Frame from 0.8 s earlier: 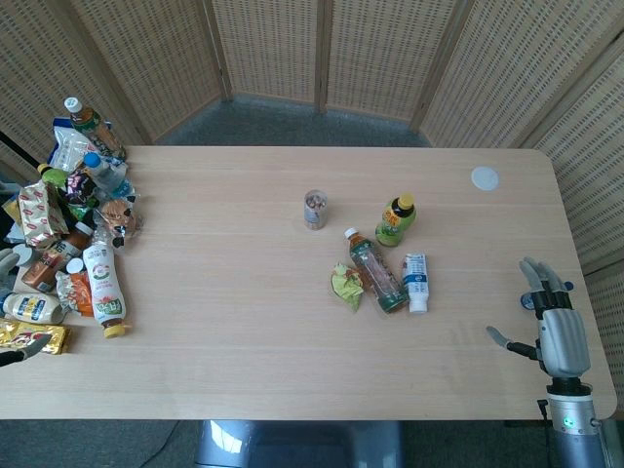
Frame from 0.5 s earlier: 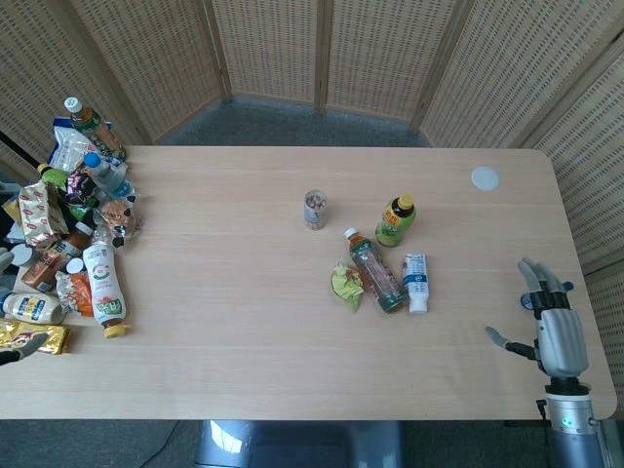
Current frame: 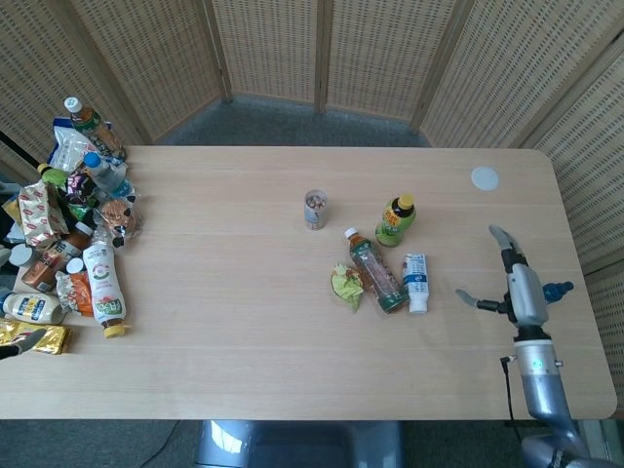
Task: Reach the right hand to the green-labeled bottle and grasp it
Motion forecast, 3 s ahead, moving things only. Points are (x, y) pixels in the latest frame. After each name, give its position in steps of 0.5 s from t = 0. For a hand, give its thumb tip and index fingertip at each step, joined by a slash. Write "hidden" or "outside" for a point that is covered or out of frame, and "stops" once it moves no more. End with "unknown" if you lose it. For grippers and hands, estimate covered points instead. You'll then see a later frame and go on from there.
left robot hand: (45, 330)/(9, 251) (44, 325)/(10, 248) (52, 326)/(21, 251) stops
right robot hand: (456, 291)/(490, 227) (434, 248)/(468, 194) (402, 236)/(434, 188) (380, 233)/(410, 188) (382, 224)/(405, 194) (385, 215)/(402, 196) (387, 203)/(405, 182)

